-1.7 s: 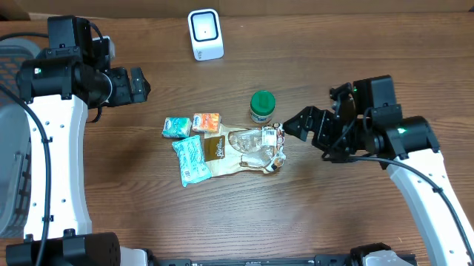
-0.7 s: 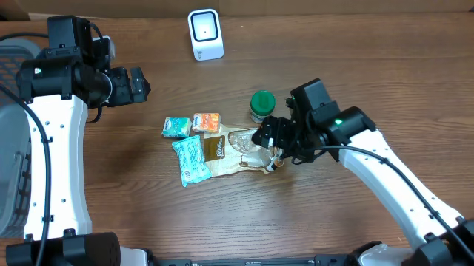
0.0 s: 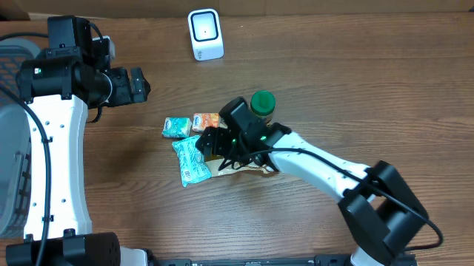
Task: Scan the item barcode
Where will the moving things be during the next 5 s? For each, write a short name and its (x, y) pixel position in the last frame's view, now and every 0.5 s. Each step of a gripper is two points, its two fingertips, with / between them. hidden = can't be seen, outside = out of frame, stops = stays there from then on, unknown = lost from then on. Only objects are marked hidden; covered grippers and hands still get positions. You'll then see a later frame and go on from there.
robot's right gripper: (200, 147)/(225, 152) (209, 157)/(235, 161) (221, 164)/(245, 166) (247, 125)/(272, 125) (254, 94)/(282, 89) (249, 101)/(274, 100) (252, 106)/(278, 105) (253, 112)/(278, 105) (257, 120)/(274, 102) (249, 125)/(269, 101) (245, 112)/(278, 113)

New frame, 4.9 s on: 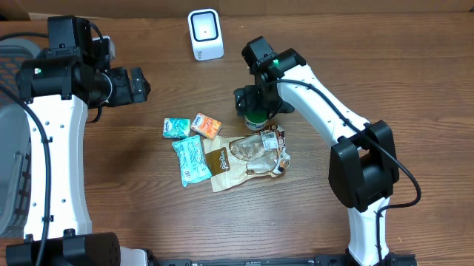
robot's right gripper: (243, 113)/(276, 110) (256, 114)/(271, 114) (250, 105)/(265, 98) (253, 115)/(258, 99) (243, 109)/(253, 96) (249, 110)/(264, 103) (240, 115)/(268, 104) (248, 104)/(275, 86) (244, 113)/(269, 92) (244, 112)/(267, 92) (249, 110)/(264, 97)

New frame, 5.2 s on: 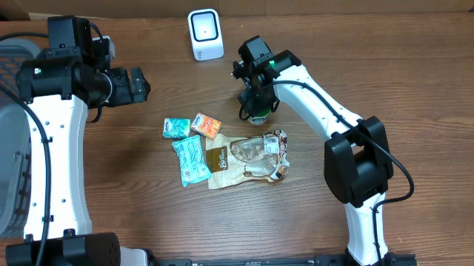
jar with green lid: (258, 108) (240, 101) (228, 92) (233, 78) (239, 74) (229, 57) hidden (208, 10) stops
robot's right gripper: (249, 110)/(265, 98) (239, 104)/(256, 95) (224, 85)/(235, 81) (240, 71)/(248, 68) (243, 71)/(251, 66) (219, 71)/(234, 57) (212, 33)/(224, 13) outside (202, 23)/(202, 3) (203, 20)/(202, 1) (208, 22)/(204, 5)

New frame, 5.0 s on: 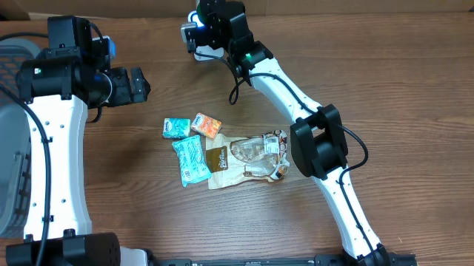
jar with green lid: (210, 10) (207, 10) (208, 10) (272, 39) (332, 83) (351, 109) (355, 113) stops
robot's right gripper: (208, 22)/(204, 5) (205, 22)/(200, 5) (203, 24)/(202, 5) (253, 44)/(265, 20) (330, 71)/(350, 67) (342, 103)/(361, 103) (348, 99)/(369, 100) (344, 89)/(379, 93) (329, 50)/(355, 62) (319, 67)/(346, 69) (240, 123)/(263, 121)

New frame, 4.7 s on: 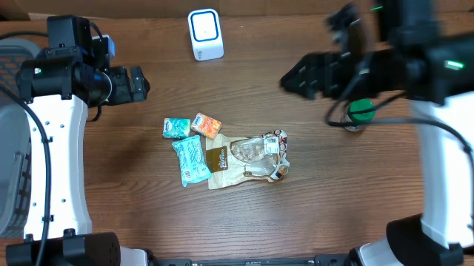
beige and brown pouch with clear window: (247, 159) (251, 160) (256, 161) (260, 163) (273, 156) (278, 154) (275, 152) (267, 147) (259, 143) stops
robot's left gripper: (101, 96)/(142, 88) (98, 94)/(140, 87) (98, 94)/(140, 87) (98, 94)/(140, 87) (109, 93)/(149, 85) (168, 88)/(183, 89) (200, 84)/(224, 92) (200, 84)/(224, 93) (206, 88)/(218, 92) (230, 111)/(230, 111) (247, 122)/(247, 122)
robot's right gripper: (286, 94)/(312, 93) (217, 128)/(239, 124) (198, 147)/(218, 144) (214, 171)/(236, 169) (237, 168)/(262, 164) (294, 140)/(320, 146) (303, 157)/(325, 163) (278, 143)/(299, 148) (261, 137)/(280, 139) (281, 122)/(297, 128) (285, 127)/(302, 134)

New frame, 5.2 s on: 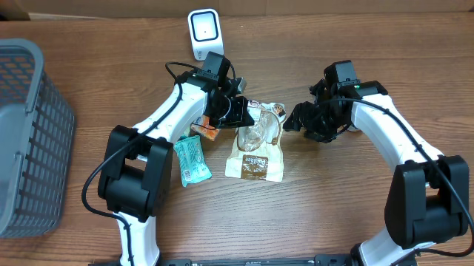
beige and brown pouch with clear window: (256, 141) (260, 142) (261, 142) (261, 142) (258, 141) (262, 144) (268, 130) (257, 132) (250, 144) (246, 146) (240, 134)
robot's left gripper: (248, 123)/(248, 123) (249, 134)/(249, 134) (248, 135)/(248, 135) (248, 135)/(248, 135) (248, 135)/(248, 135) (247, 135)/(247, 135) (205, 87)/(205, 86) (127, 88)/(133, 85) (92, 97)/(122, 88) (81, 95)/(114, 86) (71, 91)/(111, 79)
robot's right gripper: (286, 128)/(303, 134) (286, 128)/(304, 135) (278, 127)/(298, 133) (265, 132)/(278, 137) (261, 141)/(264, 142) (266, 144)/(266, 144) (274, 130)/(274, 130) (261, 136)/(262, 136) (250, 151)/(250, 151) (250, 149)/(250, 149) (245, 141)/(245, 141)

